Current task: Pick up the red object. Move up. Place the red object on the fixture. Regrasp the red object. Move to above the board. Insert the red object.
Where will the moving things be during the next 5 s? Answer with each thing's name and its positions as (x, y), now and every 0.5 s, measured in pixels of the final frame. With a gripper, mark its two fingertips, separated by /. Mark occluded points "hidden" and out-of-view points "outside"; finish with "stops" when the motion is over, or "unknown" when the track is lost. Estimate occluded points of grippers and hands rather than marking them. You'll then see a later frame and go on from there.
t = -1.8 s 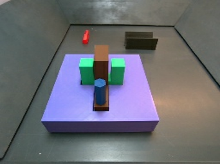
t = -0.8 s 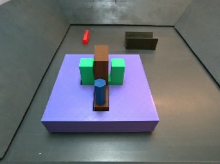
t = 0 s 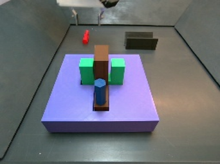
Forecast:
red peg: (86, 37) (86, 37) (86, 37) (85, 37) (85, 38) (85, 37) (86, 34) (87, 24) (101, 9) (111, 2) (118, 3)
gripper: (98, 24)/(78, 24) (97, 35)/(77, 35) (96, 42)/(77, 41) (90, 42)/(81, 42) (88, 42)/(80, 42) (89, 42)/(80, 42) (91, 38)/(82, 38) (91, 28)/(82, 28) (105, 11)/(95, 11) (116, 1)/(105, 1) (123, 0)/(113, 1)

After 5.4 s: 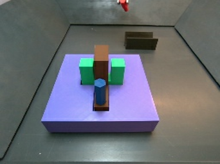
red peg: (124, 4) (129, 14) (135, 22) (141, 28) (144, 33) stops
gripper: (128, 2)/(117, 3) (134, 12)/(123, 12) (141, 23)/(131, 23) (146, 30)/(136, 30) (150, 33)/(139, 33) (154, 33)/(135, 34) (160, 24)/(136, 25) (167, 23)/(143, 23) (169, 21)/(146, 23) (166, 21)/(142, 23) (160, 28)/(137, 31)

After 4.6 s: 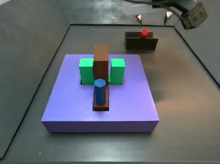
red peg: (144, 35) (144, 35) (145, 34) (145, 34) (146, 34) (147, 33) (147, 32) (148, 32) hidden hidden hidden
gripper: (165, 22)/(141, 24) (159, 30)/(136, 32) (158, 31)/(135, 33) (159, 33)/(137, 35) (154, 34)/(141, 35) (153, 32)/(143, 33) (154, 30)/(144, 31) (154, 30)/(143, 30) outside outside outside

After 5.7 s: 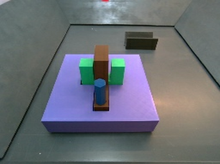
red peg: (105, 0) (108, 5) (106, 17) (104, 28) (103, 34) (103, 38) (103, 42) (103, 46) (103, 50) (104, 52) (104, 52)
gripper: outside outside (115, 4)/(98, 5) (111, 20)/(95, 21) (111, 24)/(95, 25) (109, 30)/(94, 31) (110, 33)/(95, 34) (110, 37)/(96, 37) (110, 42)/(96, 43) (111, 44)/(97, 45) (111, 44)/(97, 45)

